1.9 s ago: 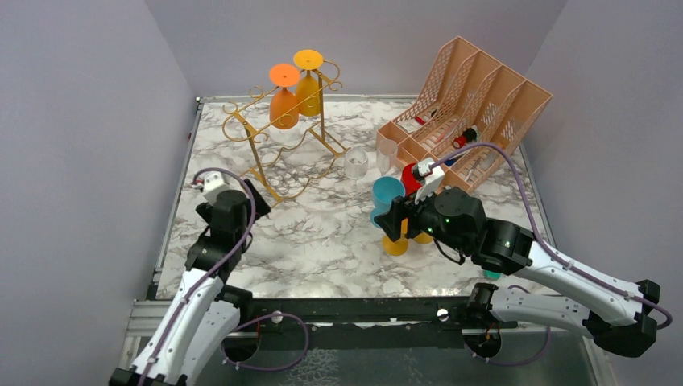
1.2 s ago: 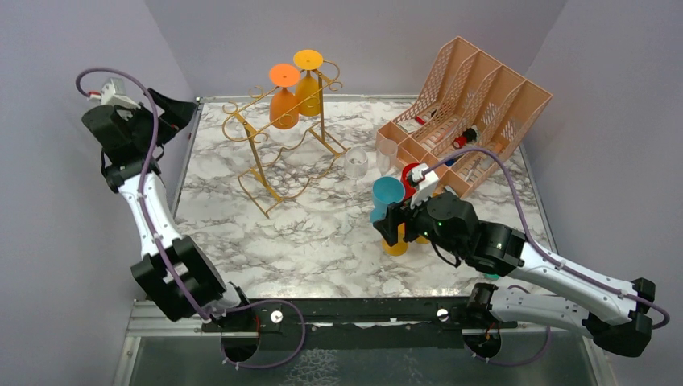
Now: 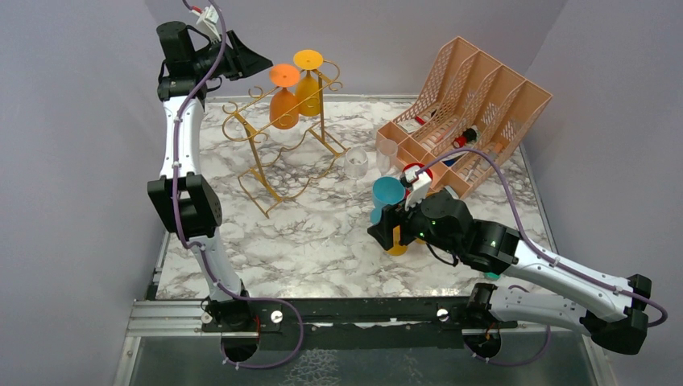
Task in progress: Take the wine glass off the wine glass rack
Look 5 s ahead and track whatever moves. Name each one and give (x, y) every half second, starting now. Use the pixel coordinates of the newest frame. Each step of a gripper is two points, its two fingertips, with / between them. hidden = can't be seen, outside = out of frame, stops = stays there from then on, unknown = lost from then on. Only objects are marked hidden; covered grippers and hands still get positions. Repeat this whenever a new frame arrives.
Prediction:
orange wine glass: (284, 100) (281, 97) (278, 91) (272, 79) (265, 70) (229, 79) (204, 111) (192, 176) (247, 210) (276, 225) (313, 234)
robot's left gripper: (262, 63)/(270, 61) (276, 68)/(278, 68) (276, 67)/(277, 66) (270, 58)/(270, 58) (254, 42)/(254, 42) (224, 56)/(224, 56) (181, 87)/(181, 87) (198, 155)/(198, 155) (257, 193)/(257, 193) (291, 216)/(291, 216) (314, 226)/(314, 226)
robot's right gripper: (369, 228)/(391, 215) (370, 229)/(392, 216) (370, 229)/(392, 216) (369, 229)/(391, 217) (370, 230)/(392, 219) (370, 227)/(392, 215) (370, 222)/(393, 211) (379, 213)/(400, 208) (378, 216)/(397, 213) (367, 223)/(386, 217) (343, 246)/(356, 237)

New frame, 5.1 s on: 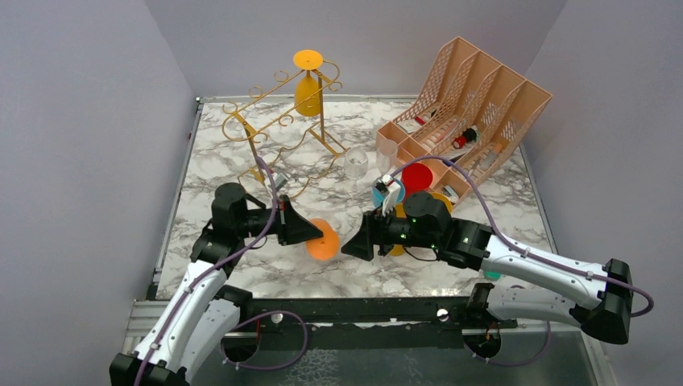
orange wine glass: (318, 236) (330, 235) (334, 228) (336, 222) (346, 215) (345, 224) (346, 229) (347, 230) (348, 230) (348, 223) (347, 215)
robot's left gripper: (322, 231)/(322, 231) (333, 234)/(333, 234) (328, 243)/(330, 247) (328, 247)/(328, 247) (334, 251)/(334, 251) (327, 269)/(327, 269) (326, 270)/(326, 270) (326, 270)/(326, 270) (327, 252)/(321, 286) (302, 226)/(313, 266) (274, 202)/(301, 222)
robot's right gripper: (342, 248)/(355, 239) (340, 251)/(343, 248) (338, 248)/(338, 248) (335, 241)/(338, 233) (367, 170)/(379, 156) (357, 199)/(362, 187) (357, 208)/(356, 205) (355, 208)/(355, 208) (357, 208)/(357, 208) (348, 209)/(348, 209) (341, 212)/(341, 211)

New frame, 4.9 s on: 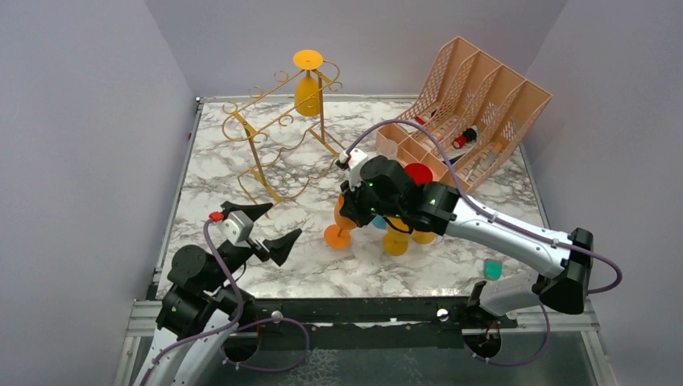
robot's left gripper: (274, 204)/(301, 228) (269, 201)/(298, 217) (268, 198)/(298, 210) (262, 182)/(295, 190) (270, 114)/(307, 125) (265, 71)/(297, 77) (276, 49)/(297, 50) (290, 47)/(303, 48) (293, 52)/(306, 53) (297, 57)/(304, 57) (298, 54)/(301, 54)
robot's right gripper: (341, 212)/(341, 212) (343, 210)/(344, 210) (340, 210)/(343, 208) (340, 205)/(346, 200) (348, 216)/(360, 205) (353, 223)/(365, 212) (354, 225)/(366, 214) (355, 226)/(367, 216) stops

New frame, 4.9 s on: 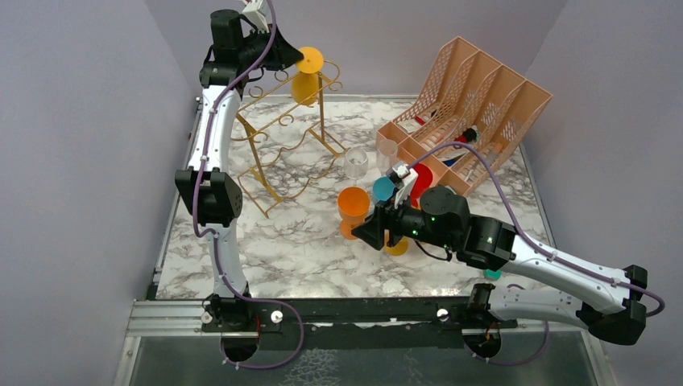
yellow wine glass: (306, 79) (298, 68) (290, 60) (263, 55) (238, 50) (188, 83) (163, 144) (214, 180) (270, 213) (303, 233) (306, 234)
robot's left gripper: (298, 55)/(301, 55) (299, 48)/(300, 48) (290, 40)/(290, 40) (282, 33)/(282, 33) (242, 28)/(242, 28) (195, 57)/(195, 57) (184, 120)/(184, 120) (212, 181)/(212, 181) (280, 214)/(280, 214) (303, 234)/(303, 234) (304, 236)/(304, 236)
robot's right gripper: (353, 230)/(364, 219) (352, 230)/(364, 220) (352, 230)/(364, 220) (352, 230)/(364, 220) (352, 230)/(364, 220) (352, 230)/(364, 220) (351, 227)/(363, 217) (349, 229)/(361, 220) (348, 238)/(359, 229) (325, 261)/(331, 251) (315, 257)/(316, 254)

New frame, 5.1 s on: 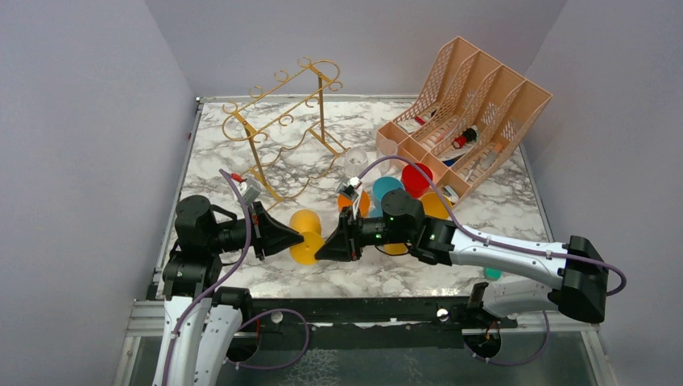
yellow wine glass: (306, 235) (302, 220) (303, 210) (305, 198) (313, 199) (321, 207) (330, 217) (336, 225) (341, 237) (351, 253) (368, 245)
robot's left gripper: (304, 236)/(304, 236) (301, 235)/(304, 240) (300, 240)/(300, 240) (304, 236)/(304, 236) (310, 239)/(310, 239) (311, 250)/(311, 250) (312, 256)/(312, 256) (312, 252)/(310, 265) (310, 240)/(307, 283) (284, 208)/(304, 239) (252, 200)/(281, 207)
robot's right gripper: (315, 256)/(316, 254) (309, 246)/(309, 246) (314, 229)/(320, 216) (339, 185)/(350, 174) (344, 171)/(355, 158) (335, 194)/(336, 184) (337, 198)/(337, 198) (346, 212)/(346, 211) (348, 225)/(348, 225) (352, 248)/(353, 248) (366, 245)/(366, 245)

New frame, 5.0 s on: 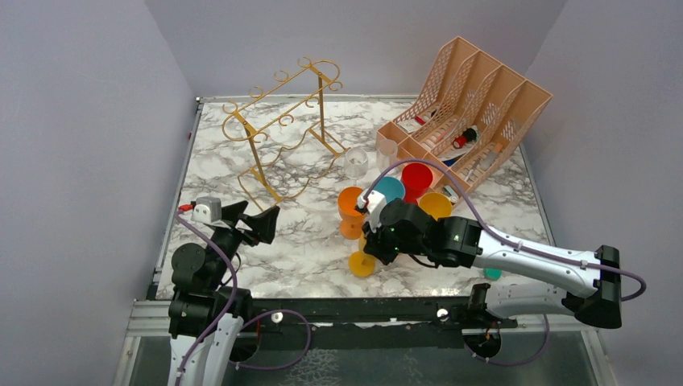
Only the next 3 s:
robot's left gripper: (248, 200)/(277, 205) (242, 202)/(272, 203) (242, 202)/(272, 203) (243, 202)/(273, 202) (233, 206)/(262, 197) (224, 204)/(254, 191) (171, 171)/(211, 156)
robot's right gripper: (365, 248)/(365, 248) (363, 249)/(364, 246) (358, 253)/(359, 251) (352, 250)/(357, 243) (352, 214)/(379, 188) (446, 132)/(482, 135) (450, 137)/(486, 141)

